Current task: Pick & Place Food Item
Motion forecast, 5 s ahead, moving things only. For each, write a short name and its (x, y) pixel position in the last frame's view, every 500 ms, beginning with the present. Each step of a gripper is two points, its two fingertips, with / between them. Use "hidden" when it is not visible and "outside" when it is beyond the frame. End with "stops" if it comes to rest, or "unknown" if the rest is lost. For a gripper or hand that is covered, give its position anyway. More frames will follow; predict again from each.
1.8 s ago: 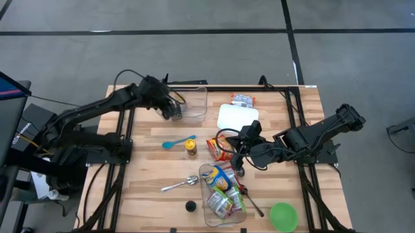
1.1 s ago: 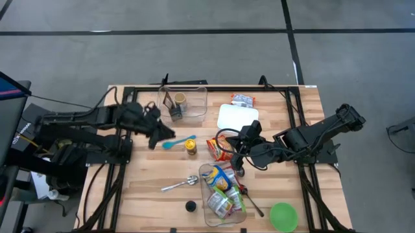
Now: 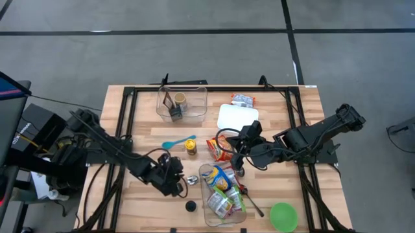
robot's left gripper: (182, 173)/(184, 175) (183, 162)/(185, 164) (191, 139)/(192, 140) (196, 138)/(196, 138) (194, 143)/(194, 143) (192, 144)/(192, 144) (191, 143)/(192, 144) (189, 138)/(195, 147) (189, 136)/(195, 146) (189, 136)/(195, 146) (188, 142)/(194, 152)

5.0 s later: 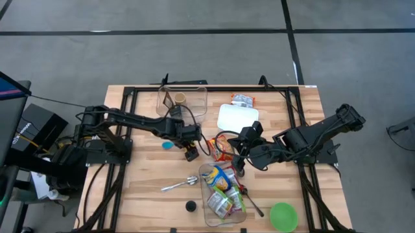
yellow-lidded spice jar: (191, 147) (191, 147) (191, 147) (191, 147) (190, 144) (187, 129) (178, 105) (186, 96) (192, 97) (194, 102) (195, 103)
robot's left gripper: (188, 142)/(194, 152) (189, 142)/(195, 151) (190, 141)/(195, 148) (190, 141)/(194, 148) (190, 141)/(195, 148) (187, 124)/(193, 131) (176, 101)/(182, 106) (183, 90)/(190, 95) (188, 94)/(194, 99) (194, 98)/(199, 104) (195, 99)/(200, 105)

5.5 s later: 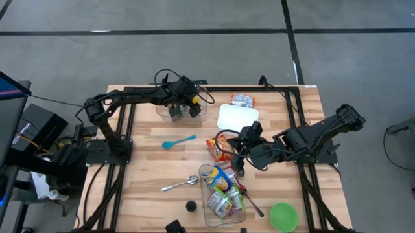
robot's left gripper: (195, 98)/(200, 106) (195, 92)/(201, 101) (189, 84)/(194, 94) (190, 97)/(192, 108) (190, 135)/(188, 147) (182, 161)/(179, 174) (172, 160)/(174, 172) (170, 165)/(175, 176) (170, 176)/(174, 188) (166, 177)/(171, 189) (168, 178)/(171, 190)

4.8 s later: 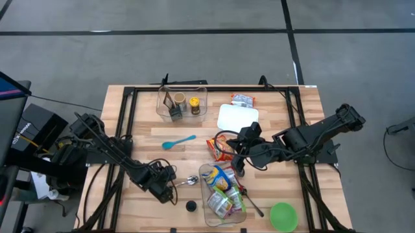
robot's left gripper: (168, 178)/(172, 189) (168, 178)/(171, 190) (171, 181)/(173, 191) (170, 181)/(172, 190) (169, 182)/(171, 190) (169, 183)/(170, 188) (170, 185)/(170, 187) (171, 186)/(171, 187) (172, 185)/(172, 185) (175, 180)/(175, 180) (179, 188)/(179, 188)

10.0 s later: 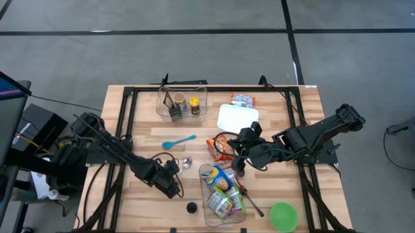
robot's left gripper: (172, 180)/(172, 180) (173, 177)/(173, 177) (177, 173)/(177, 173) (177, 171)/(177, 171) (175, 170)/(179, 173) (176, 169)/(181, 171) (177, 171)/(180, 174) (175, 171)/(176, 172) (174, 171)/(175, 171) (175, 171)/(175, 171) (176, 166)/(177, 167)

